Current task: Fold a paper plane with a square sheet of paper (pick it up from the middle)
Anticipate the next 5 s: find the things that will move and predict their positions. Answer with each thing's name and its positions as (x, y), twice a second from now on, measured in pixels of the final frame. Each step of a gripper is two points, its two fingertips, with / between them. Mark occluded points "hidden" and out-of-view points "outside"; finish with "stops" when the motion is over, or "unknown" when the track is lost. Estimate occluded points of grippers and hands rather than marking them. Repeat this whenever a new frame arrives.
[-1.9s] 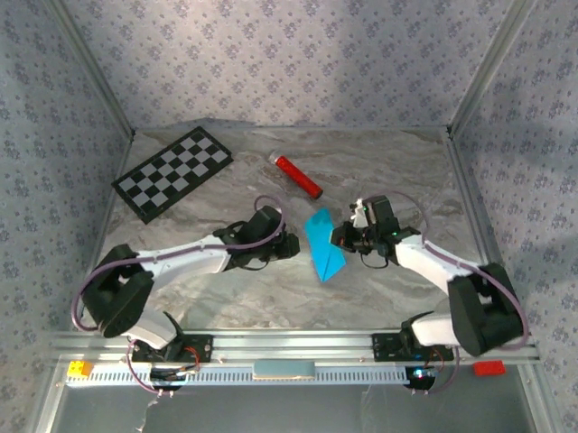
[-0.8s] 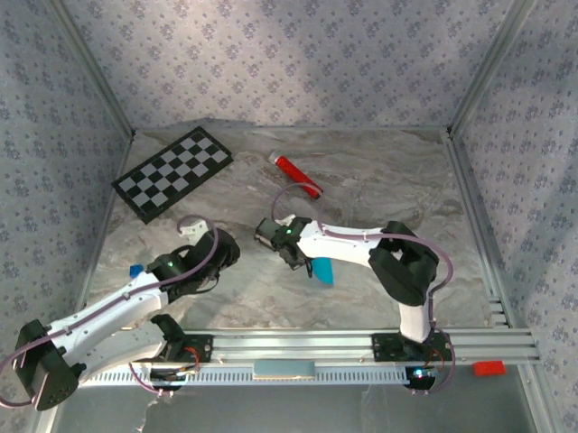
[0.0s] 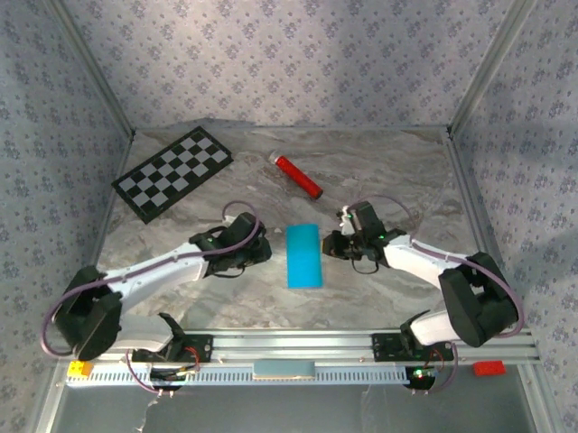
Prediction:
robot's left gripper: (252, 254)/(265, 250) (278, 257)/(291, 253) (280, 258)/(293, 254) (282, 258)/(293, 253) (287, 259)/(298, 255) (286, 260)/(297, 255) (286, 259)/(297, 255) (290, 257)/(298, 253) (292, 256)/(294, 256) (289, 254)/(289, 254) (287, 255)/(287, 255)
robot's right gripper: (322, 248)/(324, 249) (319, 255)/(319, 255) (315, 256)/(315, 256) (317, 257)/(317, 257) (317, 257)/(317, 257) (317, 257)/(317, 257) (317, 257)/(317, 257) (317, 257)/(317, 257) (316, 257)/(317, 257) (313, 250)/(322, 251) (291, 281)/(302, 268)

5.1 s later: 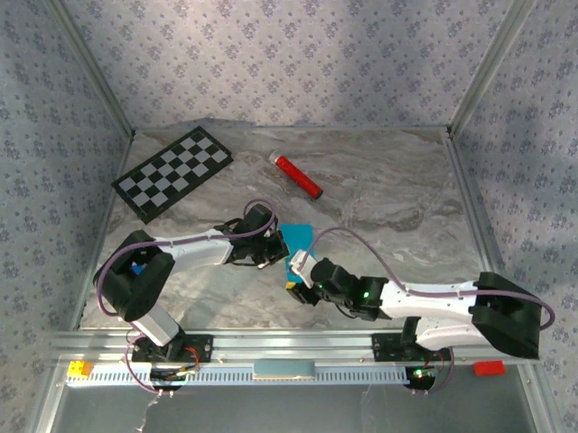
robot's left gripper: (287, 255)/(287, 255) (287, 255)/(287, 255) (287, 255)/(287, 255) (286, 256)/(288, 254) (265, 249)/(277, 240) (267, 242)/(274, 237) (290, 232)/(293, 231) (294, 242)/(295, 241) stops
robot's right gripper: (289, 283)/(300, 269) (284, 287)/(295, 272) (288, 280)/(294, 273) (292, 273)/(292, 273) (296, 265)/(297, 264) (297, 269)/(297, 269) (291, 275)/(291, 275) (292, 273)/(292, 273) (297, 268)/(297, 268) stops

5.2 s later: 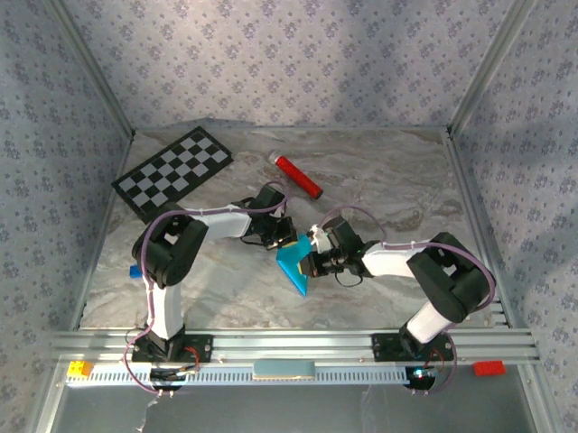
robot's left gripper: (294, 243)/(295, 242) (294, 243)/(295, 242) (294, 243)/(295, 242) (294, 243)/(295, 242) (294, 243)/(295, 242) (294, 242)/(296, 242) (288, 225)/(294, 222) (288, 254)/(288, 254) (293, 260)/(293, 260) (292, 264)/(292, 264) (292, 266)/(292, 265)

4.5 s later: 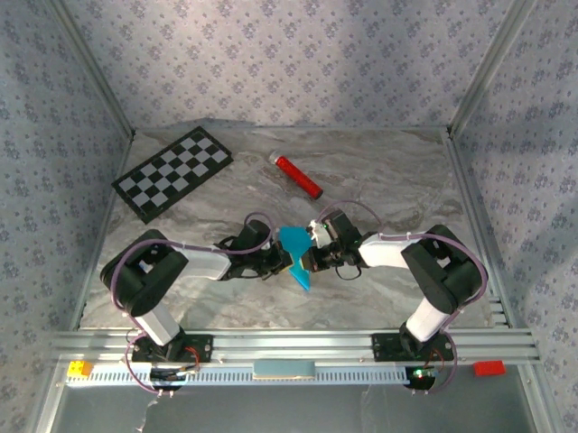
robot's right gripper: (302, 264)/(303, 264) (301, 264)/(304, 263) (301, 254)/(304, 254) (294, 276)/(294, 276) (295, 280)/(296, 280) (298, 285)/(298, 285) (305, 293)/(306, 293) (300, 272)/(301, 272) (299, 278)/(299, 278) stops

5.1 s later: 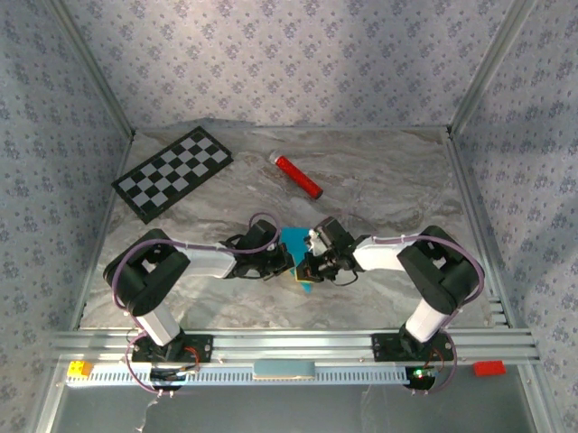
robot's left gripper: (293, 265)/(293, 265) (294, 263)/(294, 263) (291, 267)/(291, 267) (282, 258)/(282, 258) (273, 255)/(273, 255) (288, 261)/(288, 261) (289, 261)/(289, 261) (289, 261)/(289, 261) (290, 260)/(290, 260) (290, 267)/(292, 266) (280, 261)/(286, 257)
robot's right gripper: (297, 279)/(297, 279) (298, 279)/(298, 279) (299, 279)/(299, 279) (299, 279)/(299, 279) (299, 279)/(299, 279) (299, 278)/(299, 278) (294, 274)/(294, 274) (297, 279)/(298, 279) (317, 294)/(319, 294) (313, 269)/(318, 270) (309, 267)/(315, 268)

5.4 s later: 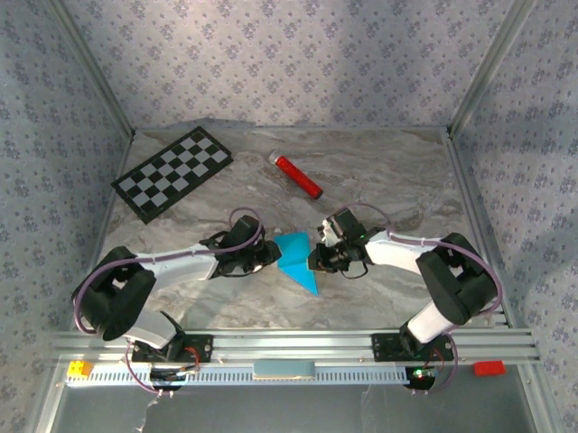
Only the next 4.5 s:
robot's left gripper: (271, 260)/(278, 255) (271, 259)/(280, 253) (276, 261)/(285, 255) (282, 256)/(287, 253) (282, 252)/(282, 252) stops
robot's right gripper: (309, 267)/(311, 268) (310, 263)/(310, 263) (311, 262)/(311, 262) (311, 263)/(311, 263) (314, 265)/(323, 266) (299, 279)/(308, 270) (294, 279)/(302, 268) (298, 274)/(305, 266) stops

